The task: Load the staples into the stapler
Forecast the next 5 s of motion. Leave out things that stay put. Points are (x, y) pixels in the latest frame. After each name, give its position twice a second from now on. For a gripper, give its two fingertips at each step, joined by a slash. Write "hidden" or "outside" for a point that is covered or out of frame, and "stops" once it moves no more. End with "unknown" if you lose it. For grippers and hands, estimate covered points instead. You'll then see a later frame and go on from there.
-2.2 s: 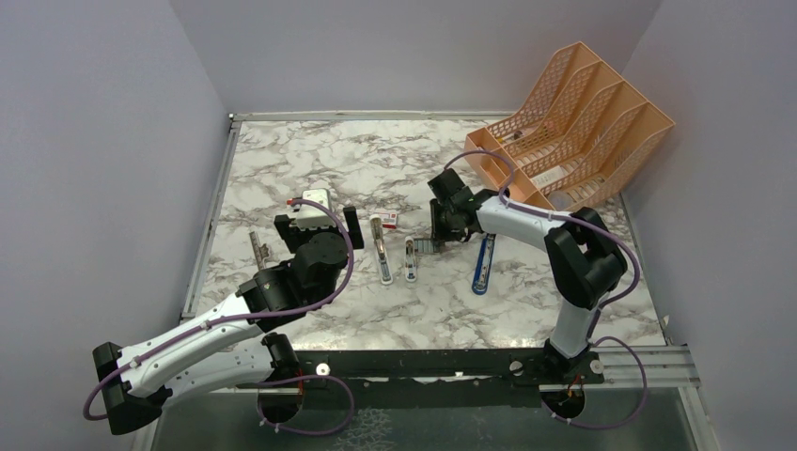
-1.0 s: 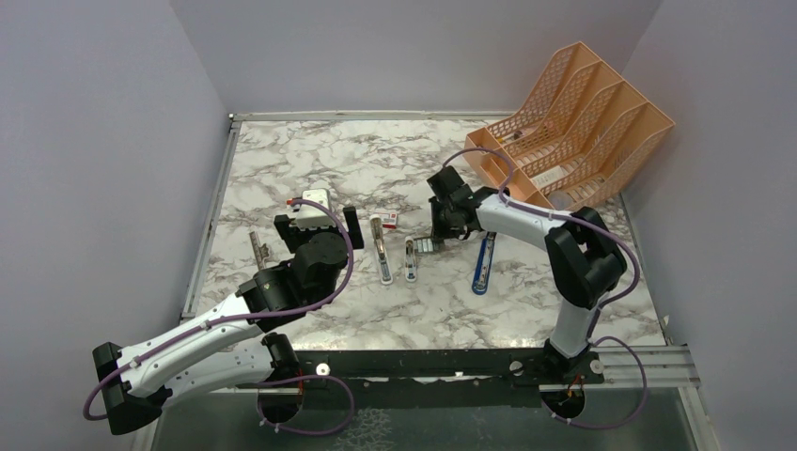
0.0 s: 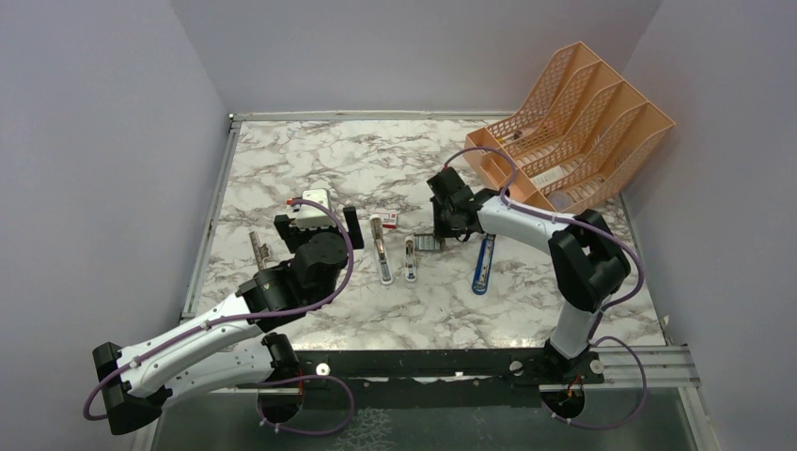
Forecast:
robot's right gripper: (436, 235)/(440, 235) (436, 240)/(441, 239) (434, 235)/(438, 234) (428, 235)/(433, 235) (430, 237)/(435, 237) (427, 240)/(432, 240) (428, 240)/(434, 241) (428, 241)/(436, 242) (425, 241)/(432, 239) (426, 241)/(428, 241) (422, 248)/(426, 247)

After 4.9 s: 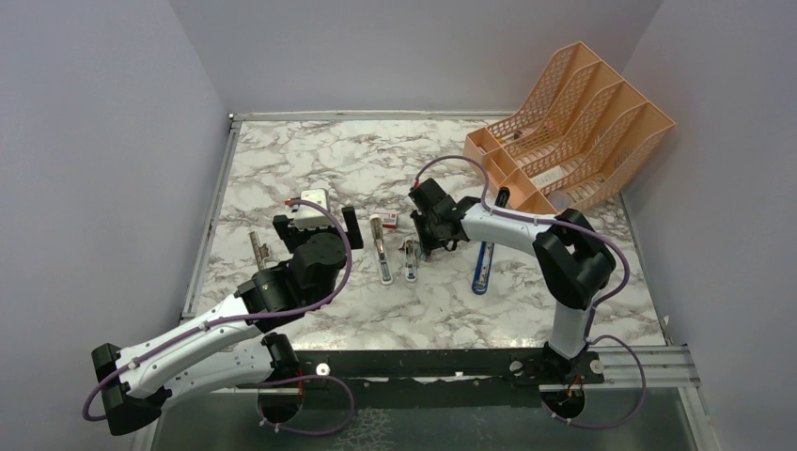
robot's left gripper: (305, 218)/(349, 214) (305, 218)/(349, 214) (308, 219)/(351, 215) (314, 222)/(356, 219) (314, 223)/(356, 220) stops
robot's right gripper: (423, 247)/(427, 246) (423, 247)/(423, 247) (424, 236)/(424, 236) (421, 246)/(425, 246) (421, 248)/(428, 246) (423, 251)/(430, 249) (428, 249)/(429, 248) (426, 253)/(427, 253) (423, 305)/(424, 305) (415, 315)/(416, 315) (411, 318)/(413, 318)

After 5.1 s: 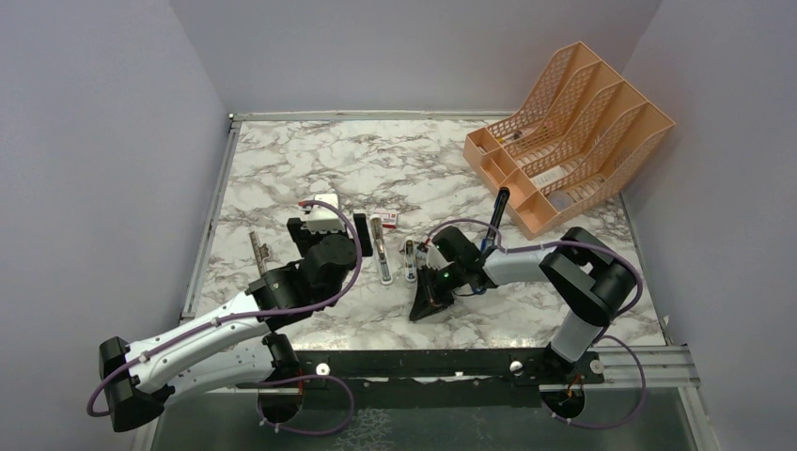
silver staple strip: hidden hidden (411, 318) (410, 321) (410, 321) hidden hidden hidden hidden (416, 249) (417, 243)
robot's left gripper: (319, 225)/(361, 223) (318, 226)/(360, 223) (320, 227)/(361, 224) (312, 231)/(354, 226) (312, 232)/(353, 228) (311, 232)/(353, 228) (311, 232)/(352, 228) (320, 238)/(360, 233) (364, 255)/(394, 251) (404, 251)/(416, 249) (417, 246)/(420, 243)
robot's right gripper: (411, 318)/(413, 318) (413, 315)/(418, 316) (412, 311)/(426, 308) (403, 316)/(426, 307) (405, 318)/(425, 309) (406, 321)/(419, 315) (409, 320)/(413, 319) (417, 315)/(421, 315) (428, 265)/(431, 266) (420, 243)/(421, 244) (418, 235)/(418, 236)

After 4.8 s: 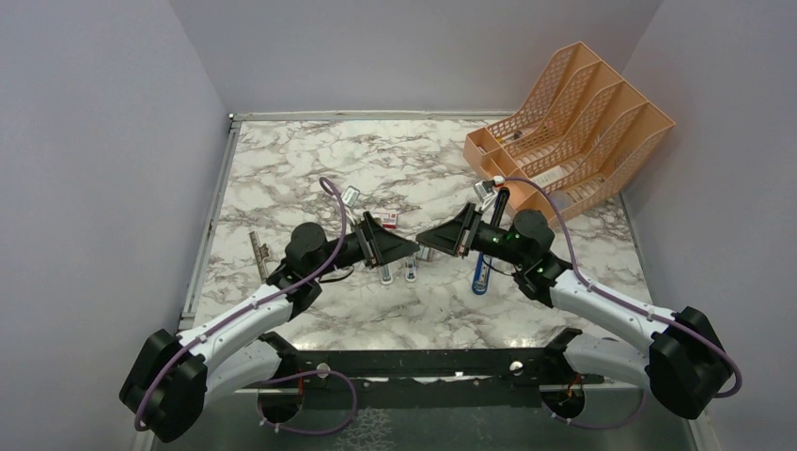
silver staple strip: (417, 243) (416, 242) (416, 242) (416, 242) (417, 252) hidden hidden hidden hidden (395, 303) hidden
robot's left gripper: (412, 248)/(419, 245) (418, 242)/(419, 240) (419, 242)/(419, 241) (419, 242)/(419, 241) (417, 246)/(418, 246) (410, 272)/(411, 271) (401, 292)/(404, 292) (392, 304)/(396, 304) (388, 296)/(406, 300) (354, 217)/(391, 218) (324, 206)/(367, 205)
robot's right gripper: (418, 236)/(419, 237) (418, 236)/(418, 237) (418, 238)/(418, 239) (418, 237)/(418, 239) (425, 231)/(425, 235) (438, 222)/(448, 230) (443, 232)/(456, 241) (445, 234)/(458, 244) (445, 239)/(458, 249) (429, 258)/(446, 265) (389, 300)/(413, 303)

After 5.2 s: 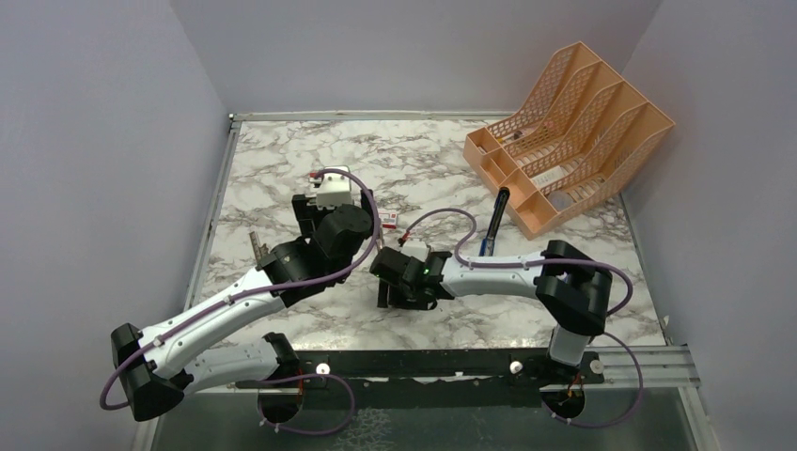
robot's left gripper: (318, 207)/(361, 205) (302, 209)/(345, 202) (298, 211)/(340, 203) (296, 211)/(338, 203) (299, 211)/(340, 204) (300, 211)/(340, 204) (297, 210)/(338, 202) (291, 209)/(330, 200) (287, 219)/(324, 208) (290, 226)/(325, 216) (289, 226)/(324, 216)
robot's right gripper: (381, 303)/(405, 305) (389, 298)/(404, 299) (390, 297)/(400, 297) (399, 300)/(402, 300) (396, 300)/(402, 299) (395, 300)/(402, 299) (396, 299)/(400, 298) (392, 275)/(397, 274) (381, 252)/(385, 251) stops

